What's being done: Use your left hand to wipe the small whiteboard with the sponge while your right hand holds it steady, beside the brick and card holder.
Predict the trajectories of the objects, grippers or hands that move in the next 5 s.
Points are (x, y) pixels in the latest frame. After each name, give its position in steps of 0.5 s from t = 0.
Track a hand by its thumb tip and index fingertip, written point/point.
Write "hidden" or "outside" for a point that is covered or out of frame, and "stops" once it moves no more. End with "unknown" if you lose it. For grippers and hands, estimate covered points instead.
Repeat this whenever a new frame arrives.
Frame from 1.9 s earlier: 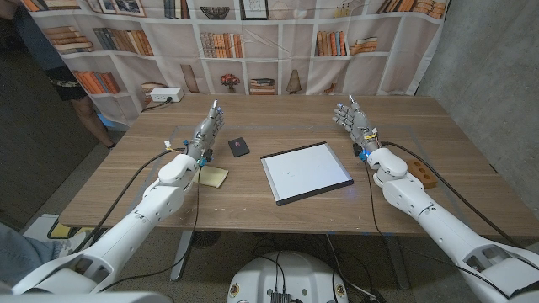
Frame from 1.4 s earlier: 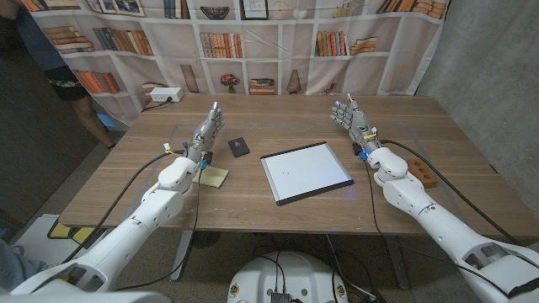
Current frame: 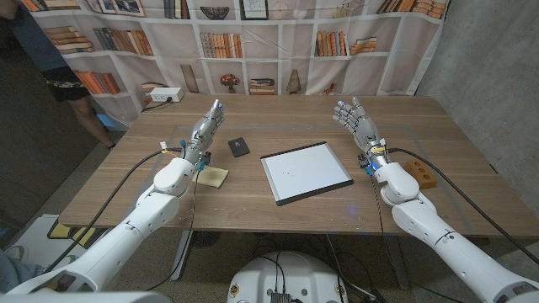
right robot hand: (355, 98)/(339, 104) (350, 100)/(335, 104) (344, 104)/(334, 104) (337, 109)/(332, 104) (330, 115)/(329, 105) (319, 129)/(319, 114) (310, 143)/(313, 125) (308, 151)/(312, 133) (308, 160)/(312, 143) (310, 168)/(312, 151) (312, 173)/(315, 156)

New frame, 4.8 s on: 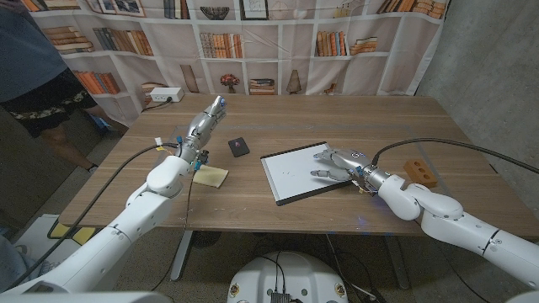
left robot hand: (219, 97)/(223, 101) (217, 95)/(221, 98) (218, 95)/(223, 100) (219, 95)/(223, 100) (222, 99)/(223, 102) (227, 109)/(221, 108) (234, 130)/(221, 117) (234, 144)/(221, 124) (228, 152)/(219, 131) (221, 161)/(218, 138) (214, 170)/(216, 146)

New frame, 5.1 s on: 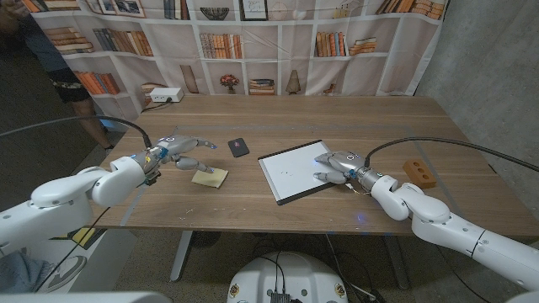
yellow sponge: (211, 176) (211, 176) (211, 176) (211, 176) (211, 176) (211, 176) (211, 176) (214, 176) (215, 175) (214, 174) (217, 163)
left robot hand: (212, 172)/(216, 147) (207, 178)/(216, 153) (207, 183)/(219, 161) (211, 188)/(224, 167) (213, 186)/(225, 165) (214, 187)/(225, 166) (215, 188)/(226, 168) (219, 188)/(229, 170) (221, 185)/(229, 171) (221, 182)/(226, 172) (222, 170)/(228, 162)

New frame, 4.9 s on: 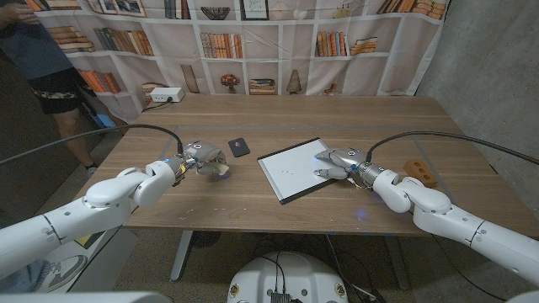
yellow sponge: (215, 166) (226, 154) (241, 146) (261, 143) (279, 146) (285, 155) (288, 165) stops
left robot hand: (220, 173)/(226, 164) (231, 161)/(237, 153) (245, 152)/(250, 141) (264, 149)/(270, 139) (281, 153)/(289, 144) (287, 162)/(297, 156) (289, 172)/(300, 166) (292, 176)/(301, 170) (291, 177)/(301, 170) (289, 176)/(298, 168) (287, 175)/(296, 166)

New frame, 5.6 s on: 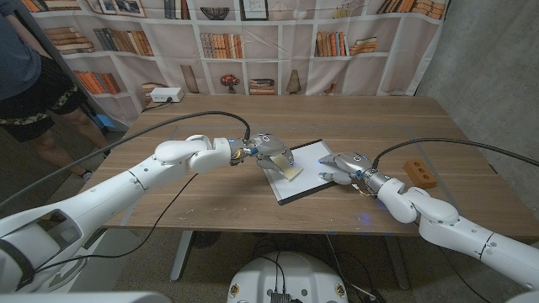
yellow sponge: (286, 167) (286, 167) (286, 167) (286, 167) (280, 169) (285, 167) (294, 161) (298, 158) (296, 159) (294, 160) (293, 161)
left robot hand: (284, 173)/(292, 163) (278, 175)/(287, 165) (275, 178)/(284, 168) (275, 178)/(285, 168) (270, 181)/(279, 171) (276, 179)/(284, 169) (286, 174)/(294, 164) (289, 171)/(297, 162) (287, 172)/(296, 163) stops

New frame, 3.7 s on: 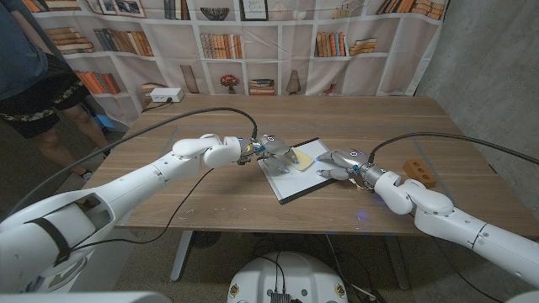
yellow sponge: (297, 158) (296, 159) (294, 161) (294, 160) (304, 154) (297, 161) (288, 166) (286, 166) (295, 161) stops
left robot hand: (288, 172)/(296, 162) (287, 173)/(295, 163) (285, 174)/(293, 164) (286, 172)/(294, 163) (296, 166)/(304, 157) (289, 173)/(297, 164) (279, 179)/(287, 169) (277, 179)/(285, 170) (286, 173)/(294, 165) (285, 174)/(294, 165) (282, 176)/(291, 167)

